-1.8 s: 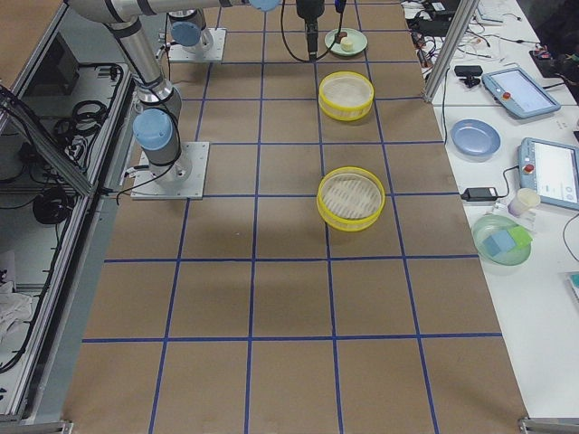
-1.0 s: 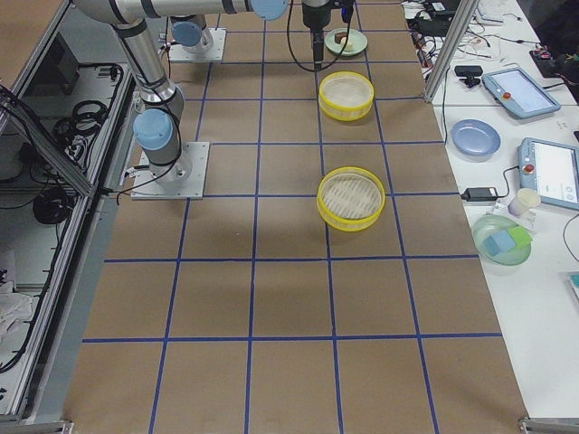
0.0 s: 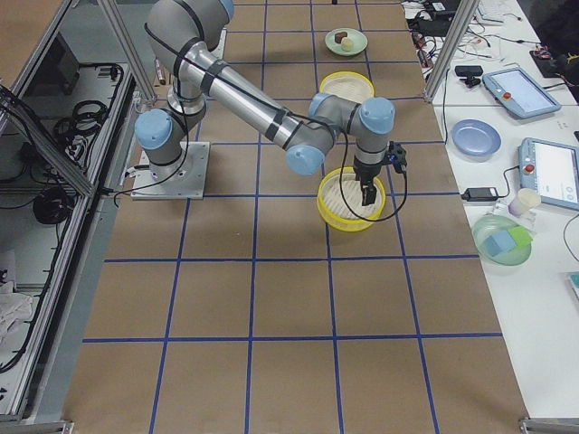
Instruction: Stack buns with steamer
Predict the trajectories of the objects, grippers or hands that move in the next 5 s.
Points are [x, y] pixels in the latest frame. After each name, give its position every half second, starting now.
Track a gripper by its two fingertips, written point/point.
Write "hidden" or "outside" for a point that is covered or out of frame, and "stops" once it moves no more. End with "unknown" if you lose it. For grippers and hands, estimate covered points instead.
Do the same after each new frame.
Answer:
yellow steamer basket: [351, 199] [351, 199] [351, 198] [351, 197] [351, 196] [353, 179] [355, 161] [355, 151] [354, 141] [353, 117] [353, 87]
cream white bun: [346, 43] [346, 43] [349, 42] [352, 40] [355, 38] [355, 51] [355, 64] hidden hidden hidden hidden
robot's left gripper: outside/[334, 7] [349, 26]/[341, 36] [351, 38]/[343, 48] [349, 43]/[348, 46] [358, 40]/[358, 41] [359, 53]/[359, 53] [354, 73]/[354, 73] [350, 76]/[355, 78] [349, 70]/[357, 74] [350, 56]/[356, 62] [349, 26]/[352, 36]
robot's right gripper: [359, 180]/[365, 204] [357, 207]/[364, 231] [359, 217]/[365, 236] [359, 222]/[361, 229] [359, 220]/[359, 223] [363, 201]/[364, 203] [362, 180]/[362, 182] [361, 168]/[361, 170] [359, 165]/[359, 167] [357, 143]/[357, 145] [353, 105]/[353, 107]

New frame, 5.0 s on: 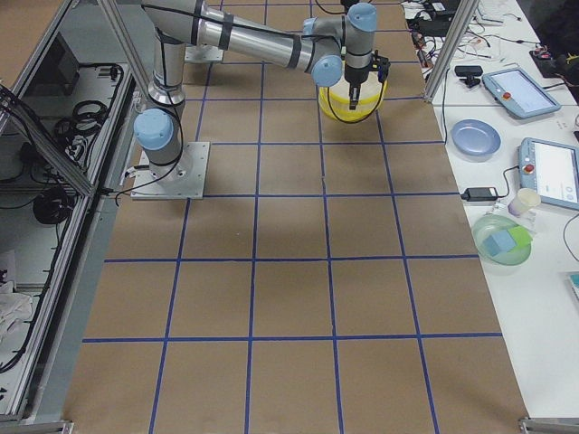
robot's left gripper: [349, 27]/[352, 36] [344, 20]/[348, 30] [339, 31]/[345, 40] [340, 38]/[343, 42] [348, 31]/[350, 32] [356, 32]/[357, 33] [353, 52]/[355, 52] [346, 63]/[352, 64] [343, 58]/[357, 59] [345, 49]/[357, 51] [343, 18]/[350, 25]
robot's right gripper: [353, 106]/[353, 107] [351, 97]/[351, 99] [346, 100]/[346, 101] [343, 101]/[343, 102] [343, 100]/[341, 104] [344, 88]/[341, 102] [335, 65]/[336, 83] [323, 47]/[328, 65] stops

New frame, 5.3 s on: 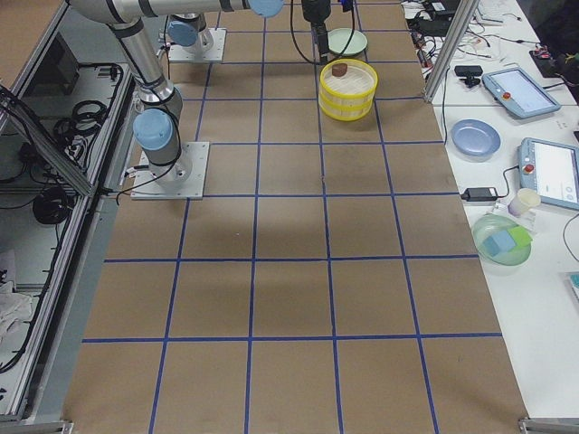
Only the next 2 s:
robot's left gripper: outside/[343, 9] outside outside outside outside

